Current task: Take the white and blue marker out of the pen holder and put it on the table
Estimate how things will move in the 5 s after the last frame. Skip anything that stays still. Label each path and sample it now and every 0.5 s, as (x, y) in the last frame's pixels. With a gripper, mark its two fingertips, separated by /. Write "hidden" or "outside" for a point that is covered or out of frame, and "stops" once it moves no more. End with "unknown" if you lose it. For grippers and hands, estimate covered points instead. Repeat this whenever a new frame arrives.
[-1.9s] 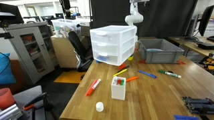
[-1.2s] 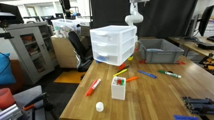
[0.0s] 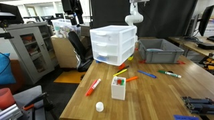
black robot gripper: (74, 25)/(81, 23) (72, 25)/(85, 24) (73, 31)/(86, 30) (81, 54)/(93, 46) (86, 63)/(98, 55) (84, 62)/(100, 59) (90, 68)/(104, 64) (99, 77)/(110, 71) (105, 84)/(114, 76) (110, 86)/(117, 79) (113, 82)/(118, 77)

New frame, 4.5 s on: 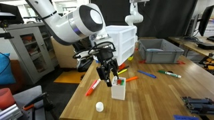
white and blue marker: (116, 86) (116, 84) (116, 82) (117, 80) (115, 81) (113, 80) (106, 71) (99, 61) (94, 59) (95, 67) (99, 72)
red-capped marker: (119, 88) (119, 86) (120, 84) (120, 83) (119, 85) (118, 87) (118, 88) stops
black robot gripper: (110, 86)/(117, 79) (113, 83)/(118, 77) (115, 79)/(119, 75) (118, 75)/(120, 73) (115, 76)/(118, 73) (112, 75)/(115, 73) (104, 66)/(107, 63) (96, 56)/(99, 54) (91, 53)/(94, 51) (92, 62)/(94, 60) (96, 67)/(97, 65)

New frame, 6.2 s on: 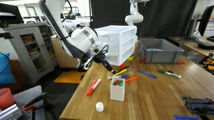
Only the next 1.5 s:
black robot gripper: (115, 74)/(111, 70) (107, 72)/(109, 67) (99, 70)/(106, 64) (94, 68)/(104, 61)

